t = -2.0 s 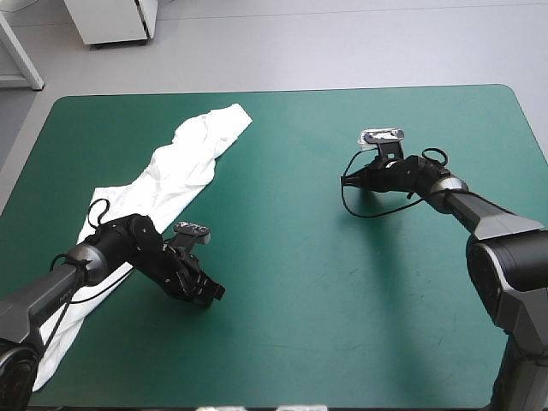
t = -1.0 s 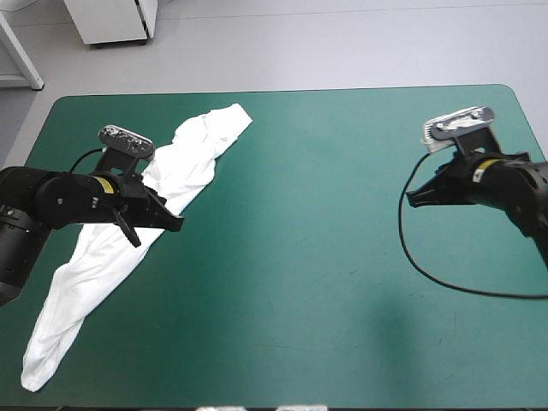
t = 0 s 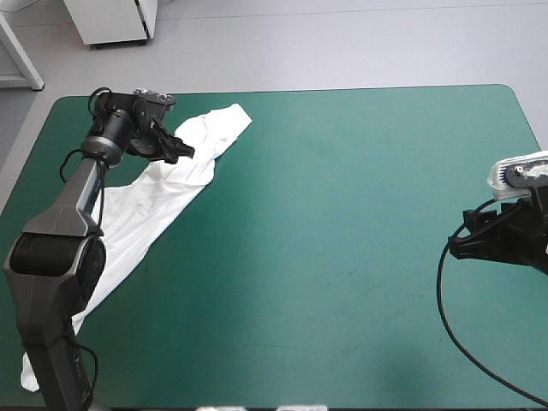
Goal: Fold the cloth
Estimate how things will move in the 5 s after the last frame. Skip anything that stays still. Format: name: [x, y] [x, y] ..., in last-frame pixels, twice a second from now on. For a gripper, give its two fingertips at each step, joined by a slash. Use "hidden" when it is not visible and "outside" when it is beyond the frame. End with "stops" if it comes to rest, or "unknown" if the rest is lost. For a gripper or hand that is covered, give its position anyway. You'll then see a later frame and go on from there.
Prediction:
white T-shirt: [133, 224] [133, 224] [184, 224] [237, 228] [268, 245] [298, 262] [321, 274] stops
left gripper: [174, 154]/[165, 162] [180, 171]/[173, 176] [237, 195]/[232, 199] [292, 217]/[285, 221] [307, 225]/[292, 235] [323, 234]/[300, 248] [311, 241]/[284, 260] [221, 248]/[204, 269] [164, 256]/[156, 276] [164, 271]/[162, 280] [160, 273]/[159, 277]
right gripper: [465, 215]/[471, 241] [462, 210]/[469, 239] [461, 209]/[468, 238] [460, 208]/[467, 237] [460, 207]/[466, 237] [459, 207]/[466, 237] [458, 206]/[465, 237] [456, 207]/[463, 238] [455, 209]/[462, 240] [452, 211]/[456, 242] [422, 189]/[430, 216]

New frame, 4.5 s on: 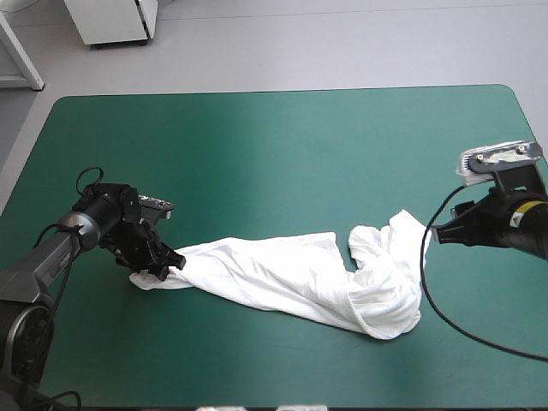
white T-shirt: [321, 274] [321, 274] [321, 274] [321, 274] [321, 274] [306, 268] [311, 214] [286, 213] [294, 262] [299, 262] [298, 268]
left gripper: [164, 272]/[163, 280] [160, 273]/[158, 277] [160, 273]/[158, 277] [160, 273]/[158, 277] [160, 273]/[158, 276] [144, 229]/[141, 233] [114, 145]/[113, 152] outside [91, 126]/[89, 132] [149, 148]/[147, 153] [185, 166]/[182, 170]
right gripper: [452, 211]/[455, 242] [421, 189]/[428, 216] [408, 209]/[419, 228] [407, 222]/[413, 236] [409, 233]/[411, 238] [423, 200]/[425, 205] [477, 119]/[478, 125] outside [512, 130]/[511, 139] [434, 160]/[436, 166] [413, 175]/[415, 180]

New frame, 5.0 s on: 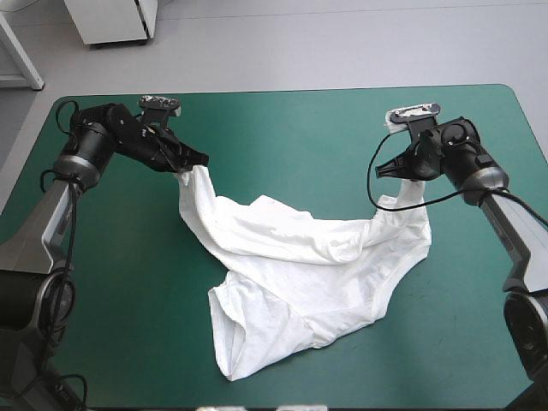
white T-shirt: [298, 269] [298, 269] [298, 269] [298, 269] [298, 269] [298, 269] [298, 269] [298, 269] [289, 276] [294, 257] [288, 203]
left gripper: [188, 168]/[185, 172] [196, 159]/[185, 187] [213, 256]/[197, 284] [224, 286]/[210, 312] [230, 284]/[222, 297] [232, 287]/[228, 291] [232, 287]/[228, 291] [232, 287]/[229, 290] [217, 296]/[214, 300] [195, 251]/[192, 256] [116, 125]/[116, 134]
right gripper: [412, 176]/[414, 181] [430, 136]/[436, 164] [455, 187]/[460, 220] [462, 209]/[467, 244] [445, 223]/[451, 256] [426, 238]/[433, 264] [418, 241]/[423, 257] [410, 244]/[412, 250] [407, 252]/[409, 256] [432, 222]/[434, 228] [506, 113]/[504, 122]

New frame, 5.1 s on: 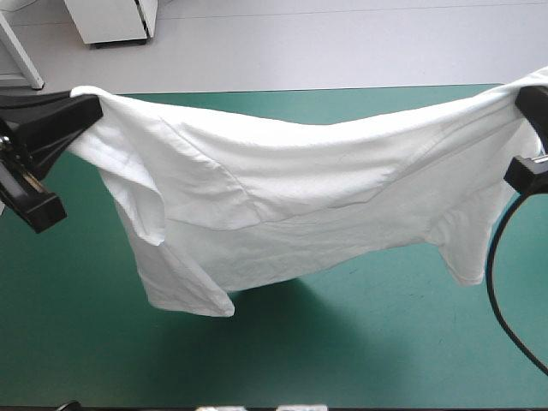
white T-shirt: [287, 193] [278, 210] [306, 223] [335, 236] [342, 246] [337, 254] stops
left gripper: [100, 102]/[102, 111] [39, 105]/[45, 116] [118, 132]/[120, 140] [199, 159]/[198, 165] [225, 166]/[222, 170] [219, 164]/[215, 168] [229, 174]/[221, 182] [228, 176]/[214, 195] [248, 227]/[230, 247] [268, 278]/[247, 298] [278, 308]/[260, 325]
right gripper: [520, 92]/[517, 102] outside outside [429, 86]/[430, 93] [402, 107]/[404, 112] [376, 140]/[377, 144] [372, 142]/[376, 154] [391, 120]/[399, 147] [400, 186]/[411, 215] [408, 253]/[422, 283] [415, 311]/[431, 341]

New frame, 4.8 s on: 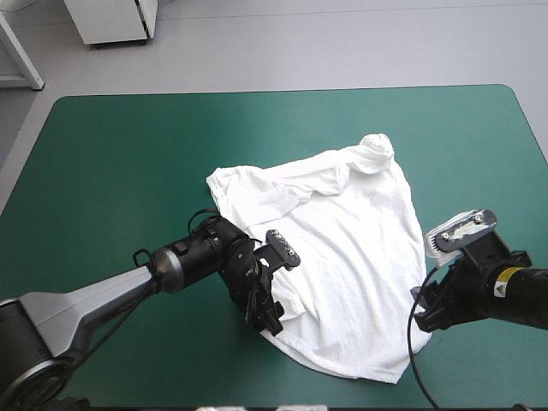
white T-shirt: [337, 254] [337, 254] [337, 254] [335, 253] [331, 246] [326, 240] [328, 212] [309, 184] [292, 144] [278, 101] [264, 59]
left gripper: [279, 308]/[257, 329] [276, 308]/[265, 318] [274, 307]/[271, 311] [274, 306]/[271, 309] [268, 298]/[264, 302] [261, 291]/[258, 295] [247, 220]/[243, 225] [179, 102]/[175, 108] outside outside outside
right gripper: [414, 292]/[429, 324] [417, 338]/[435, 366] [412, 365]/[432, 390] [391, 341]/[409, 363] [392, 326]/[403, 339] [393, 311]/[398, 316] [413, 219]/[415, 224] [482, 118]/[482, 125] outside outside outside

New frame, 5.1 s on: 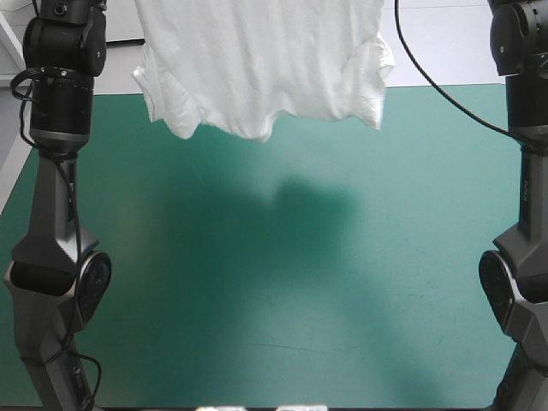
white T-shirt: [261, 51] [281, 87] [300, 122] [293, 172] [289, 221] [287, 248] [267, 235] stops
left gripper: outside outside [219, 135]/[217, 140] [199, 224]/[197, 228] [183, 302]/[180, 306] [179, 339]/[176, 343] [174, 344]/[171, 351] [187, 322]/[175, 351] [170, 256]/[158, 288] [189, 216]/[178, 244] [198, 203]/[191, 228]
right gripper: outside outside [420, 140]/[421, 146] [413, 222]/[414, 228] [412, 292]/[413, 297] [412, 344]/[414, 351] [419, 342]/[435, 370] [414, 326]/[430, 359] [409, 290]/[418, 324] [397, 265]/[404, 298] [383, 232]/[390, 263]

